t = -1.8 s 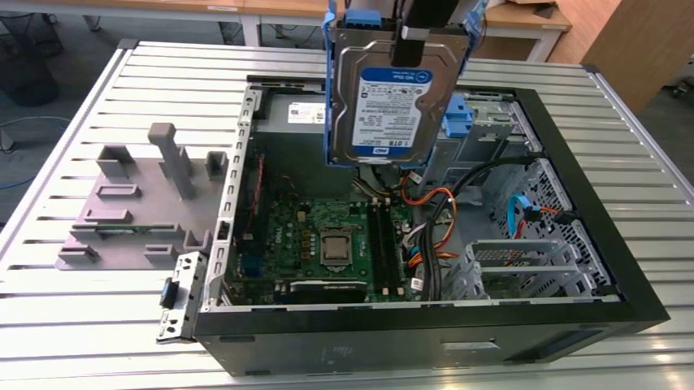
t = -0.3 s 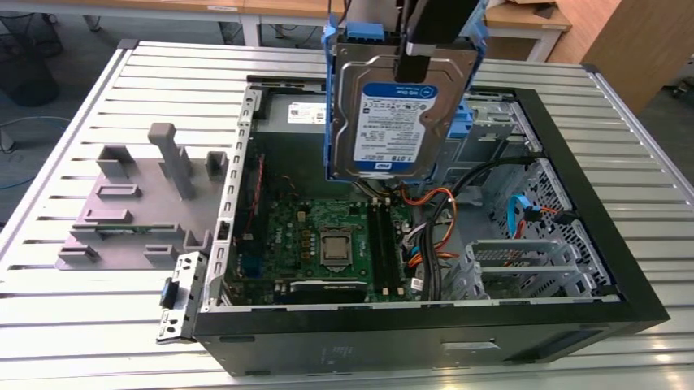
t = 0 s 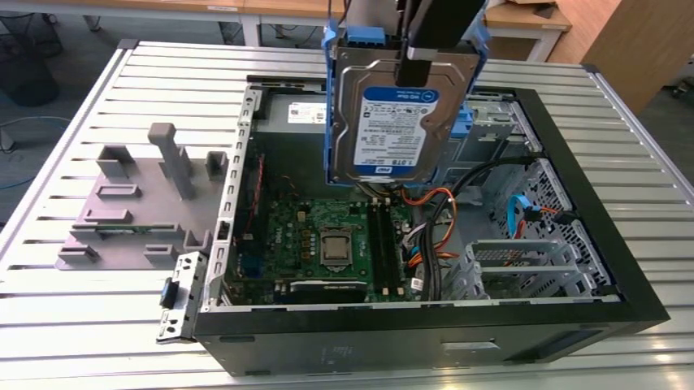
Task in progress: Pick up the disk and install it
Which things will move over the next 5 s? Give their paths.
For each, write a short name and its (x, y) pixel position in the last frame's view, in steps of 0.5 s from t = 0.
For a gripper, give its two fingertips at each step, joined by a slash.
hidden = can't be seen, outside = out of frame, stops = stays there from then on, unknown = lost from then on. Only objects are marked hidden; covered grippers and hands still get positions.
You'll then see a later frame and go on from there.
hard disk in blue caddy: (399, 108) (401, 115) (402, 120) (403, 126) (406, 126) (410, 127) (415, 127) (420, 127) (425, 128) (432, 128) (438, 128)
black two-finger gripper: (411, 86)/(408, 73) (413, 92)/(410, 79) (415, 98)/(412, 85) (416, 105)/(413, 91) (420, 106)/(416, 92) (424, 106)/(420, 92) (429, 107)/(425, 92) (434, 107)/(430, 93) (439, 107)/(435, 93) (447, 107)/(442, 93) (454, 107)/(449, 93)

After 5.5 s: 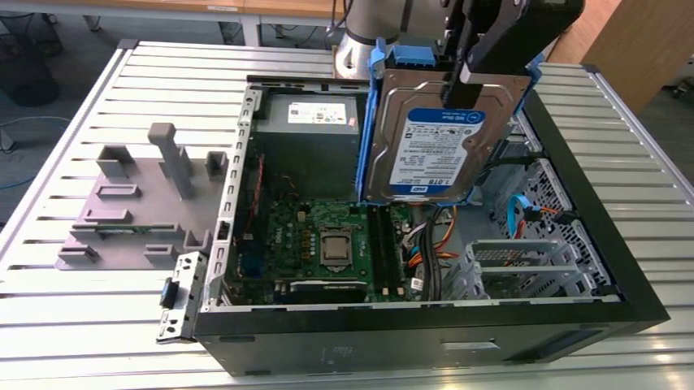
hard disk in blue caddy: (442, 128) (444, 128) (448, 128) (455, 128) (463, 129) (470, 129) (470, 130) (471, 132) (472, 138) (474, 146) (477, 153)
black two-finger gripper: (459, 107)/(453, 93) (460, 107)/(455, 93) (464, 107)/(459, 93) (473, 108)/(467, 94) (481, 108)/(475, 94) (489, 108)/(483, 94) (490, 110)/(483, 96) (491, 113)/(485, 99) (494, 120)/(487, 105) (496, 129)/(489, 114) (498, 137)/(492, 122)

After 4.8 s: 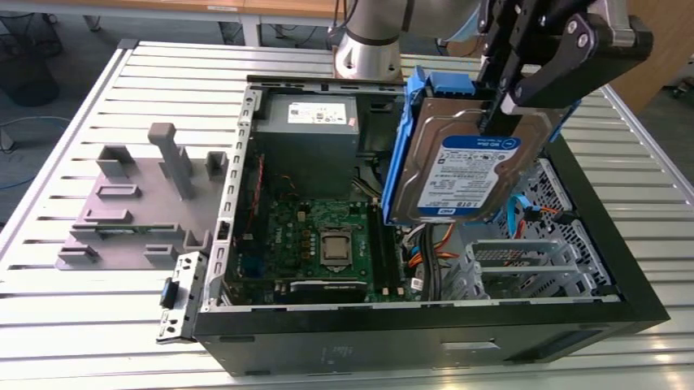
hard disk in blue caddy: (475, 151) (479, 157) (486, 163) (495, 166) (507, 170) (520, 174) (530, 179) (539, 183) (549, 188) (559, 191) (566, 194)
black two-finger gripper: (497, 134)/(490, 119) (501, 141)/(494, 126) (507, 147)/(501, 132) (519, 152)/(512, 137) (533, 157)/(525, 142) (548, 163)/(540, 146) (559, 167)/(551, 151) (571, 172)/(562, 156) (583, 177)/(574, 160) (595, 181)/(585, 165) (604, 185)/(594, 168)

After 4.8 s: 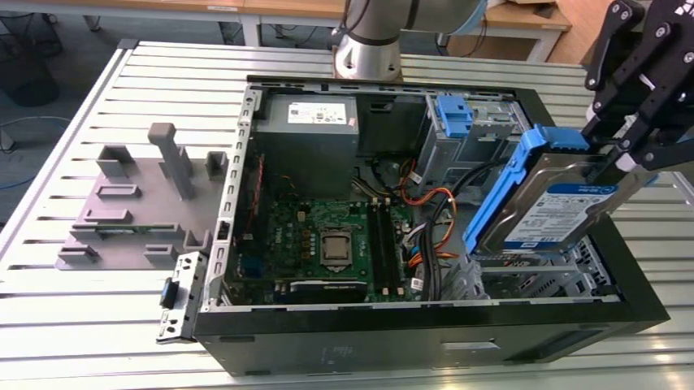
hard disk in blue caddy: (564, 193) (570, 196) (574, 198) (575, 199) stops
black two-finger gripper: (601, 183)/(591, 167) (608, 187)/(599, 171) (613, 189)/(603, 173) (614, 190)/(604, 174) (615, 192)/(606, 176) (615, 195)/(605, 179) (613, 196)/(604, 180) stops

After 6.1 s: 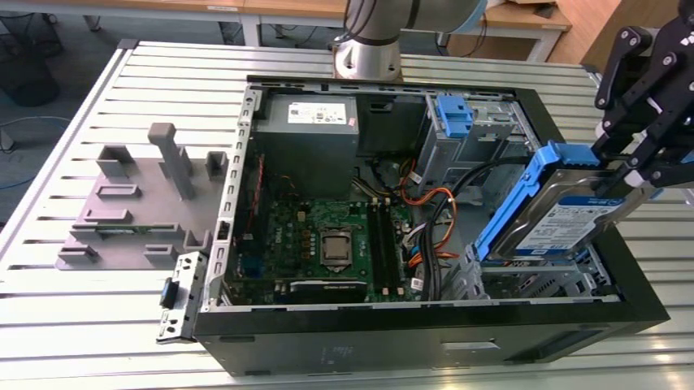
hard disk in blue caddy: (573, 204) (571, 204) (570, 205) (564, 210) (559, 216) (553, 221) (547, 226) (541, 232) (535, 238) (530, 243) (525, 248)
black two-finger gripper: (608, 197)/(599, 181) (607, 198)/(597, 181) (606, 198)/(596, 182) (600, 204)/(590, 188) (594, 210)/(585, 194) (588, 215)/(579, 200) (581, 221)/(573, 206) (575, 226)/(566, 211) (566, 235)/(558, 220) (561, 240)/(553, 225) (556, 245)/(549, 231)

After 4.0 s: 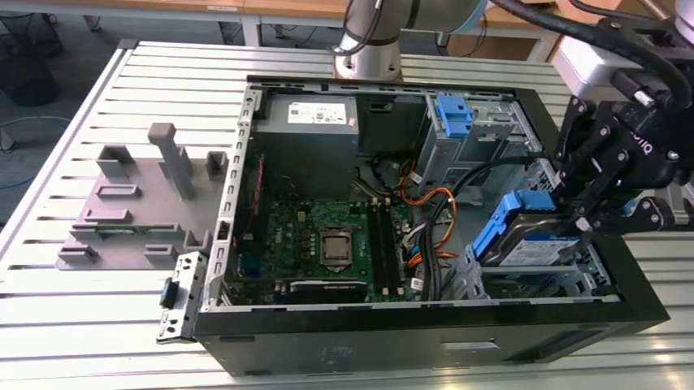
hard disk in blue caddy: (535, 238) (530, 243) (525, 248) (522, 251) (520, 254) (509, 268) (505, 273) stops
black two-finger gripper: (566, 235)/(558, 220) (561, 240)/(553, 225) (556, 245)/(549, 231) (552, 248)/(544, 234) (551, 250)/(542, 233) (552, 255)/(534, 220) (553, 257)/(530, 214) stops

